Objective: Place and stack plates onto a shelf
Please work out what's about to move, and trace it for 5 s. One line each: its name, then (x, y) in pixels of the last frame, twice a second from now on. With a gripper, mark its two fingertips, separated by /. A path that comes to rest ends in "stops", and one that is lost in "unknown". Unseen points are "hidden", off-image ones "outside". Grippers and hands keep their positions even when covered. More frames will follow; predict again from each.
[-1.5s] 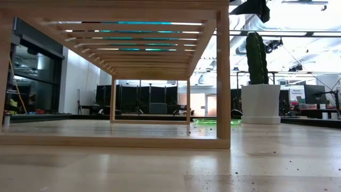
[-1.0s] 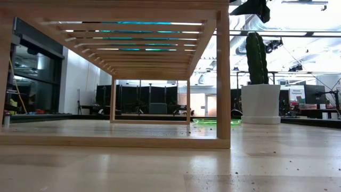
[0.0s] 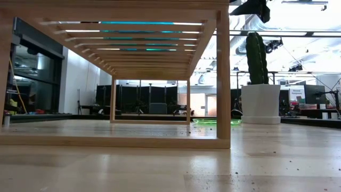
robot's left gripper: (125, 12)/outside outside outside outside stops
robot's right gripper: (226, 5)/(229, 15) outside outside outside (333, 29)/(335, 41) outside outside outside outside outside outside

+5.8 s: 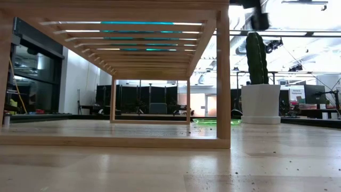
translucent blue plate: hidden (147, 23) (144, 26) (141, 28) (139, 31) stops
robot's right gripper: (217, 7)/(217, 7) (178, 29)/(178, 29) (178, 29)/(178, 29) (173, 20)/(175, 25) (170, 7)/(175, 25) (193, 3)/(198, 19) outside (235, 43)/(245, 50) (245, 103)/(257, 111) (235, 114)/(247, 121) (233, 123)/(241, 127)

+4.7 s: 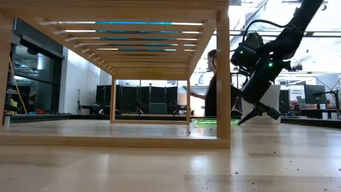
translucent green plate: (216, 122) (214, 121) (212, 85) (210, 50) (208, 28) hidden (154, 23) (149, 28) (148, 30) hidden hidden
robot's right gripper: (230, 118)/(241, 124) (238, 124)/(238, 124) (246, 96)/(246, 96) (255, 65)/(255, 65) (217, 25)/(217, 25) (189, 22)/(189, 22) (177, 35)/(177, 35) (176, 45)/(176, 45) (169, 50)/(174, 57) (191, 12)/(197, 23) outside

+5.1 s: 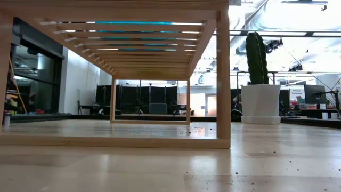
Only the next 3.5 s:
robot's left gripper: (109, 2)/(109, 2) (95, 24)/(95, 24) stops
robot's right gripper: outside outside outside (262, 40)/(262, 40) (264, 64)/(264, 64) stops

